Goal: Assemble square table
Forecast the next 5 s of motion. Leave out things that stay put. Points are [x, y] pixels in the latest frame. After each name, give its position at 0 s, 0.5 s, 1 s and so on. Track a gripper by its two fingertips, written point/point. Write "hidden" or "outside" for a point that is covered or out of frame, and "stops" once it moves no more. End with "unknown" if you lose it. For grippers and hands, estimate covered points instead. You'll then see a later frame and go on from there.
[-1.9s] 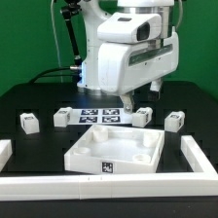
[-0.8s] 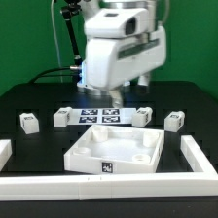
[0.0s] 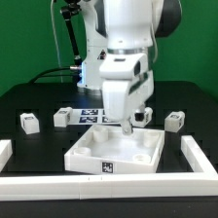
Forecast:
white square tabletop: [118, 149] [118, 149] [117, 150] [116, 152] [124, 153] [138, 155] [144, 156] [146, 155] [147, 156] [145, 157] [145, 157]
gripper: [129, 133]/[138, 122] [128, 139]/[137, 128] [132, 134]/[133, 133] [132, 134]/[133, 133] [140, 133]/[141, 132] [144, 135]/[144, 134] [150, 136]/[150, 135] [150, 136]/[149, 135] [146, 137]/[145, 136] [147, 137]/[146, 137] [148, 142]/[143, 133]

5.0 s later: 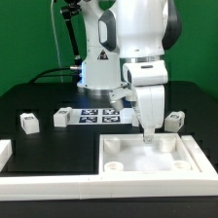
gripper: [148, 142]/[143, 133] [148, 142]/[143, 133] [152, 130]/[152, 121] [154, 127]/[165, 119] [150, 122]/[175, 115] [148, 122]/[178, 118] [154, 122]/[183, 122] [154, 118]/[182, 121] [150, 119]/[176, 123] [156, 121]/[183, 126] [165, 121]/[191, 125]

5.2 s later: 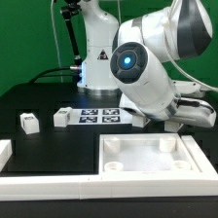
white table leg: [175, 122] [174, 122] [174, 122] [162, 104] [158, 86] [169, 83] [179, 82] [186, 84] [172, 92] [166, 98] [181, 114]
gripper: [164, 121]/[189, 125] [169, 122]/[184, 124] [171, 122]/[182, 124] [150, 98]/[163, 99] [152, 91]/[165, 92] [161, 78]/[177, 77] [175, 84]/[191, 82] [178, 82]/[195, 80] [162, 90]/[180, 89] [155, 92]/[175, 91] [176, 112]/[195, 110]

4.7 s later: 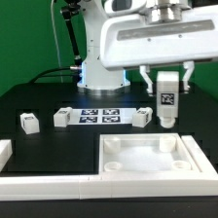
white table leg: [168, 98] [189, 124] [176, 134] [180, 140] [182, 143] [184, 144] [183, 145] stops
gripper: [157, 94]/[176, 93] [181, 119]/[199, 117] [168, 130]/[186, 129] [171, 135]/[189, 134] [174, 141]/[193, 140] [177, 141]/[196, 140] [175, 140]/[193, 139] [164, 140]/[205, 140] [163, 140]/[204, 140] [156, 134]/[198, 133] [155, 130]/[197, 130]

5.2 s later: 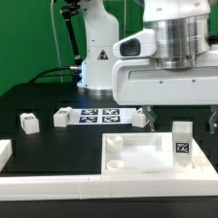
gripper: [162, 129]/[204, 130] [156, 133]/[198, 134] [160, 140]/[193, 142] [168, 139]/[184, 143] [172, 137]/[178, 143] [175, 135]/[177, 141] [170, 132]/[192, 145] [168, 132]/[205, 140] [173, 133]/[196, 139] [179, 134]/[191, 139] [194, 137]/[196, 142]

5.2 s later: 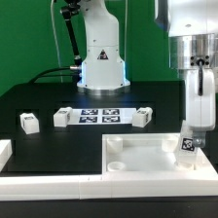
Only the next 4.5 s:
gripper: [198, 138]/[199, 144] [185, 132]/[206, 144] [175, 135]/[210, 143] [179, 137]/[204, 142] [183, 138]/[194, 143] [184, 138]/[185, 145] [176, 136]/[199, 145] [166, 138]/[204, 142] [175, 139]/[191, 142] [175, 138]/[179, 143]

